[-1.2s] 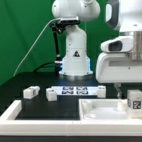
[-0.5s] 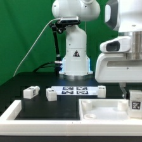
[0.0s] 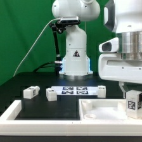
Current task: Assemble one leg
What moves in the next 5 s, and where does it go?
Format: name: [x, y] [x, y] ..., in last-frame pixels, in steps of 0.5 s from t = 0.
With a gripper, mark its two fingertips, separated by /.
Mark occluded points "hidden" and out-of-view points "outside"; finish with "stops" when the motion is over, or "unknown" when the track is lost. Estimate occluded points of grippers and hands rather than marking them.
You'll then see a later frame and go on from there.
gripper: [131, 99]/[141, 101] [134, 99]/[139, 102] [130, 97]/outside [125, 96]/outside [122, 97]/outside [125, 98]/outside [128, 98]/[140, 99] [130, 97]/[138, 100] [134, 97]/[137, 100] [129, 95]/outside [124, 96]/outside

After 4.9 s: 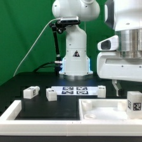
gripper: [123, 96]/outside [125, 97]/outside [129, 98]/outside [130, 97]/outside [130, 97]/[140, 99] [132, 96]/[137, 99] [134, 96]/[137, 100] [130, 94]/outside [127, 95]/outside [125, 97]/outside [127, 97]/outside

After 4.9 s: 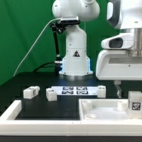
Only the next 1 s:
white table leg with markers: [135, 106] [135, 106] [130, 106]
white square tabletop: [110, 112] [110, 112] [108, 110]
gripper: [125, 97]/outside [130, 97]/[141, 97] [126, 96]/[138, 98]

